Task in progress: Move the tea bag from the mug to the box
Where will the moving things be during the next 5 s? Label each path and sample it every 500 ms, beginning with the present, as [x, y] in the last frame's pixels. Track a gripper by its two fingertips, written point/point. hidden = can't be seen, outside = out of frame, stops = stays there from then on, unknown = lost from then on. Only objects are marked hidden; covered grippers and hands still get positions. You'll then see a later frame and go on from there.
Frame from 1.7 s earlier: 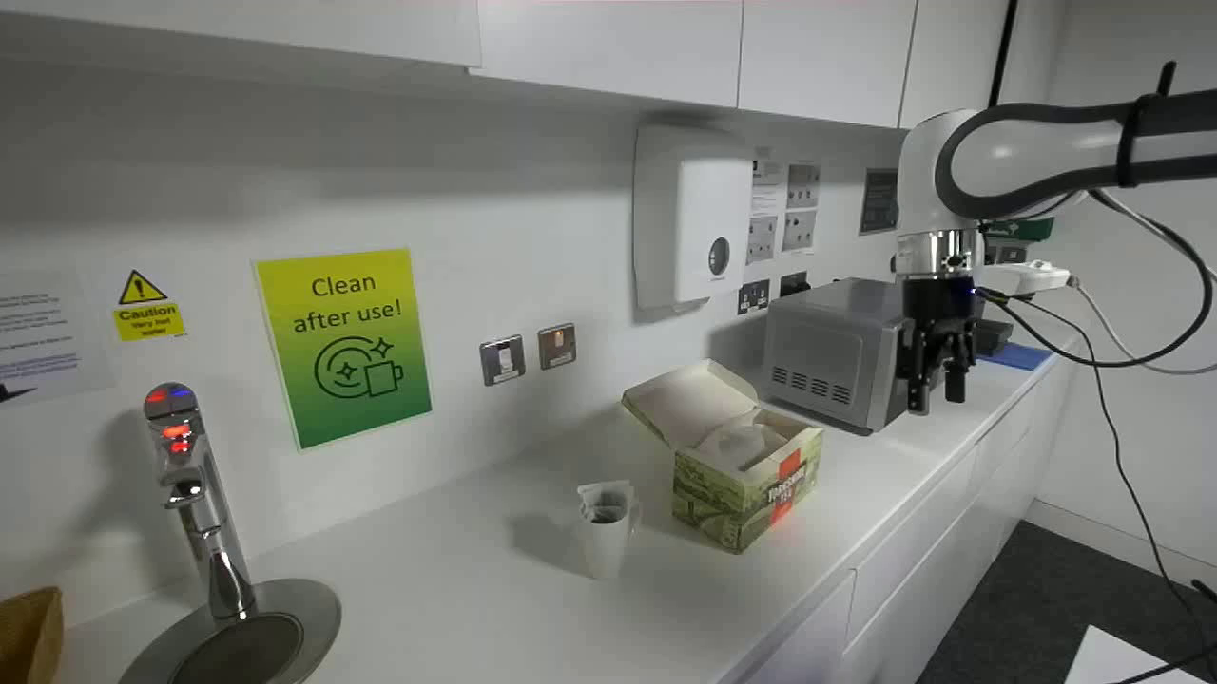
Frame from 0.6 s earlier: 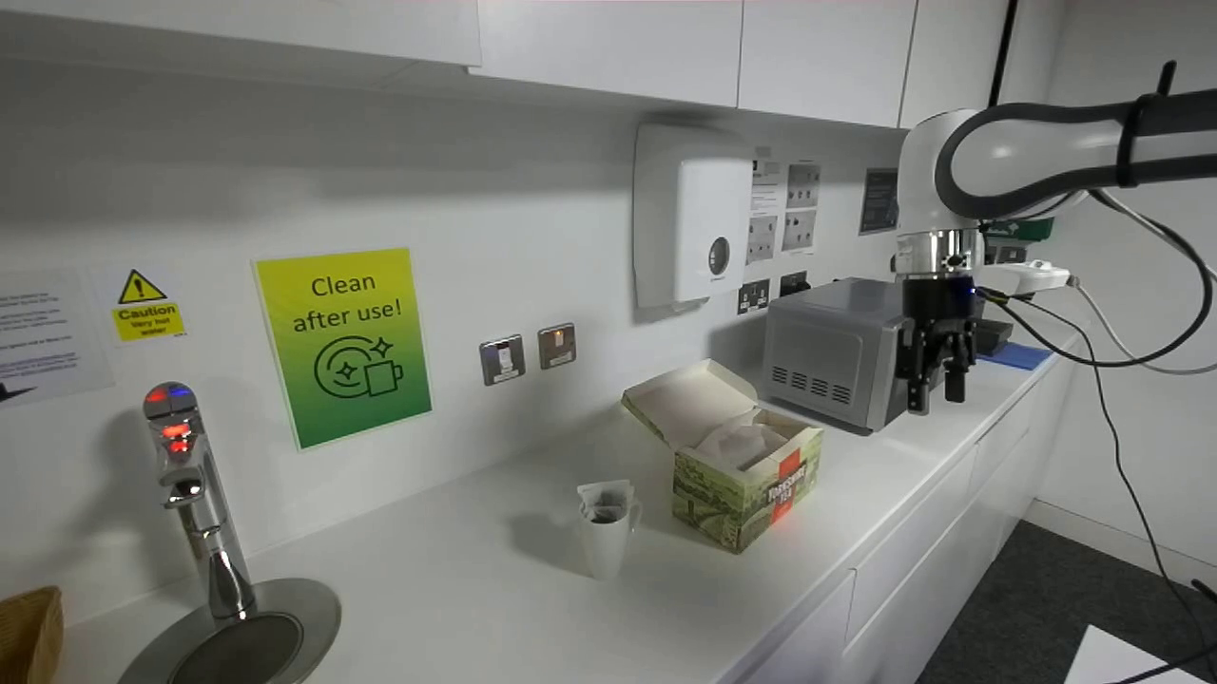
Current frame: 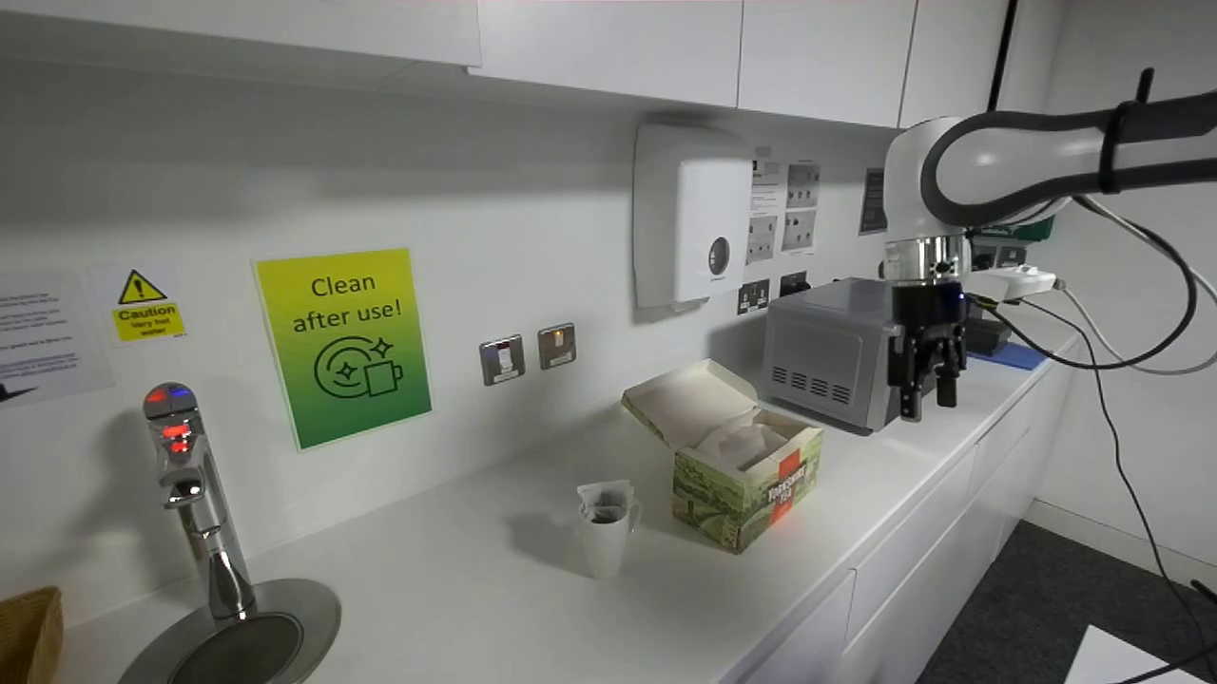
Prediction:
gripper: [944, 406]/[911, 421] [884, 419]/[859, 442] [840, 428]/[820, 457] [841, 428]/[820, 456] [792, 419]/[769, 447] [719, 458]/[701, 489] [680, 464]/[672, 502] [679, 463]/[671, 501] [672, 467]/[669, 505] [650, 464]/[656, 497] [633, 478]/[641, 509]

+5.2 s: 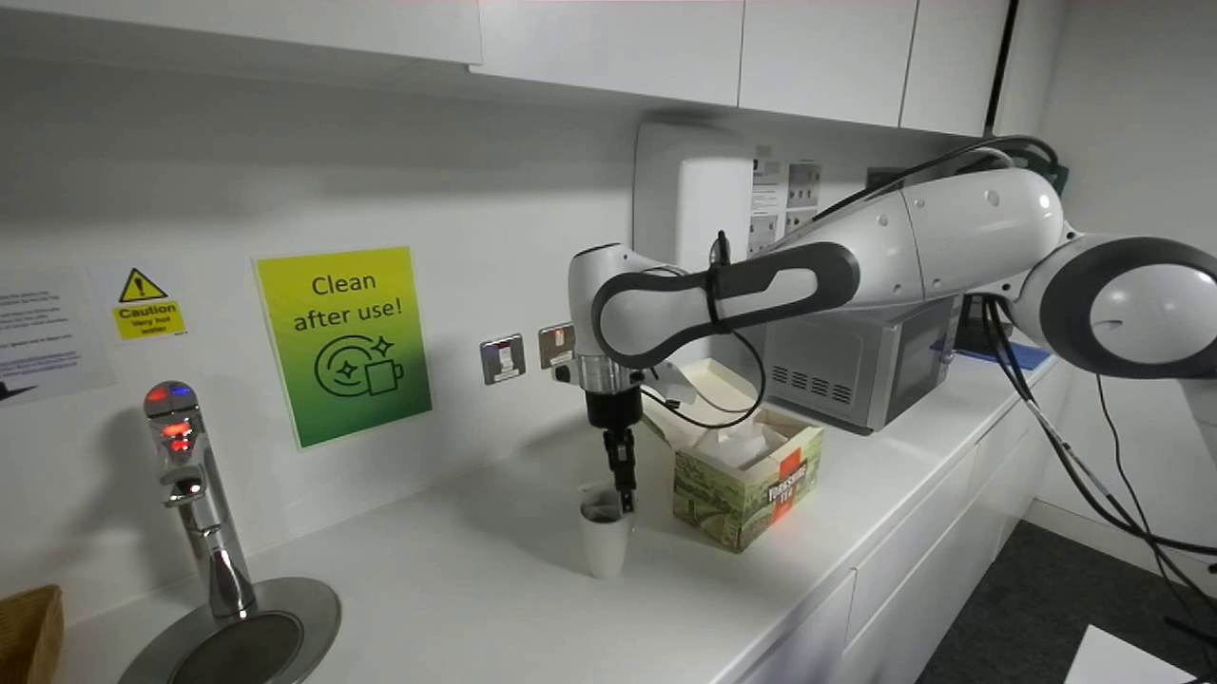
gripper: [623, 482]/[629, 513] [605, 485]/[610, 515] [600, 474]/[604, 503] [599, 473]/[604, 503] [606, 476]/[610, 504] [605, 487]/[608, 508] [604, 487]/[607, 507] [603, 489]/[605, 502] [604, 496]/[604, 497] [601, 494]/[601, 494] [587, 486]/[587, 487]

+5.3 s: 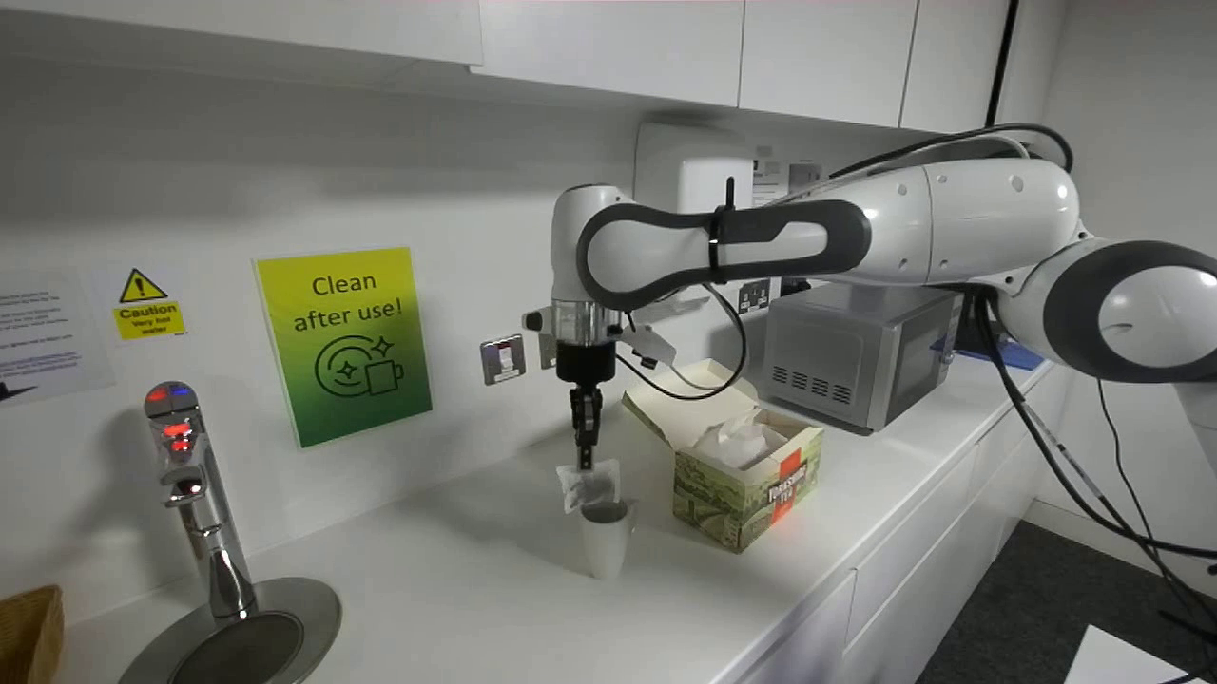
white tea bag: [590, 486] [616, 448] [651, 415] [698, 412] [733, 407] [766, 400] [762, 402] [750, 405] [738, 424] stops
gripper: [585, 471]/[586, 471] [611, 414]/[611, 415] [651, 395]/[651, 395] [689, 398]/[689, 398] [757, 393]/[757, 394] [769, 386]/[769, 386] [770, 376]/[769, 376] [753, 386]/[753, 386] [734, 411]/[734, 411] stops

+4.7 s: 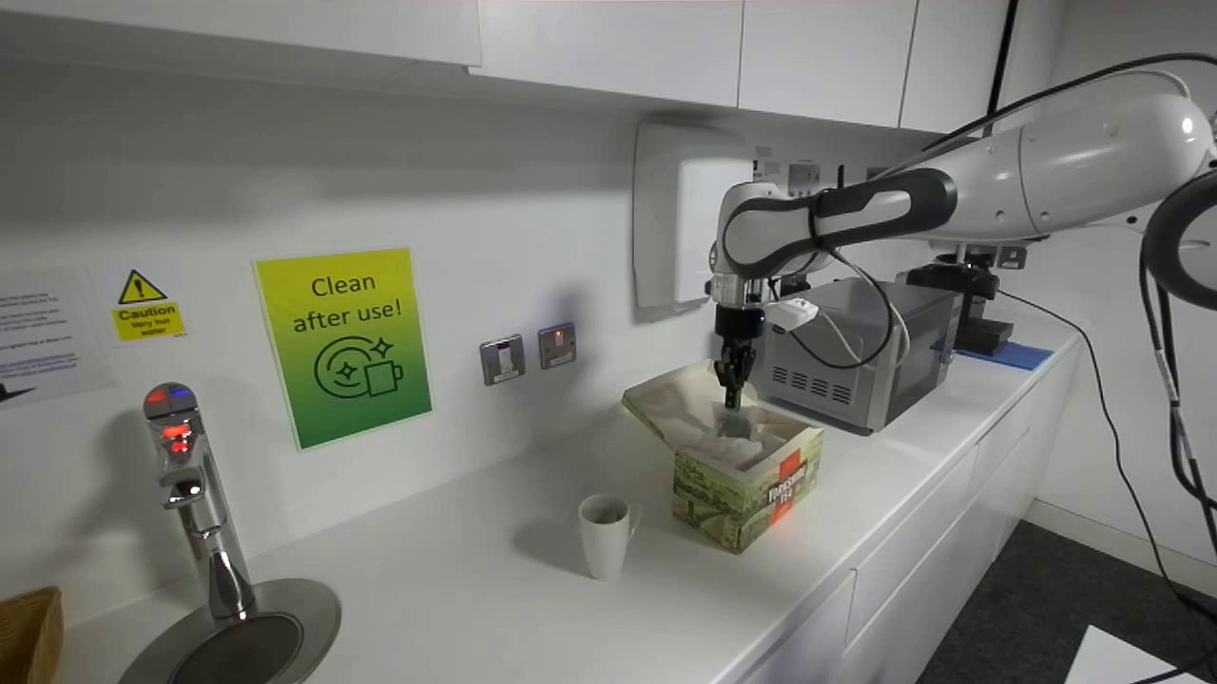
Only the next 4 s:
white tea bag: [736, 424] [752, 430] [763, 437] [760, 439] [755, 441] [749, 447] stops
gripper: [732, 409]/[732, 409] [750, 417]/[750, 417] [760, 423]/[760, 423] [760, 424]/[760, 424] [755, 427]/[755, 427] [747, 425]/[746, 426] [751, 420]/[737, 430] [729, 406]/[711, 424] [730, 401]/[723, 429]

